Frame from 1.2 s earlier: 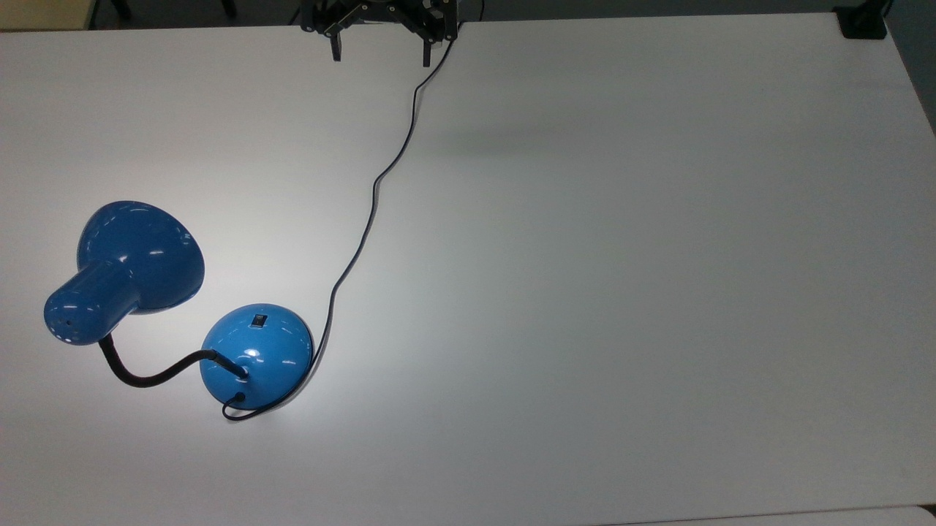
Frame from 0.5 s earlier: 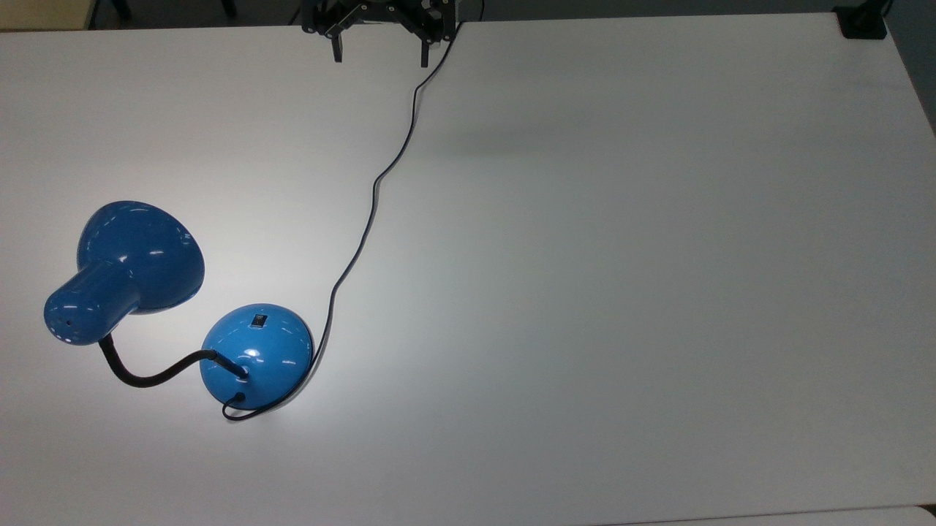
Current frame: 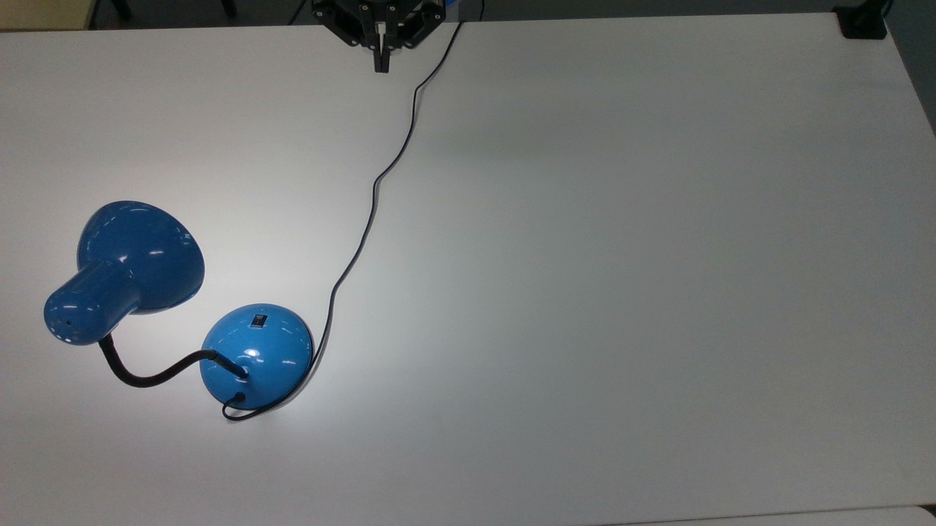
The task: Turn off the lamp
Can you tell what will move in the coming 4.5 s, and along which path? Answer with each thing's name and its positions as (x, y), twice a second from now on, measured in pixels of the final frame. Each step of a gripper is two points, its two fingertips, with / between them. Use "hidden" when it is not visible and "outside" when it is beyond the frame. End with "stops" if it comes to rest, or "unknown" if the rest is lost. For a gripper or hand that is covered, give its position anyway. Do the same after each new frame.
gripper: (377, 64)/(383, 64) (339, 83)/(340, 83) (260, 177)/(260, 177) (246, 264)/(246, 264) (242, 298)/(243, 299) (253, 312)/(253, 312) (263, 314)/(263, 314) (263, 315)/(263, 315) (311, 245)/(314, 245) (367, 108)/(401, 107)

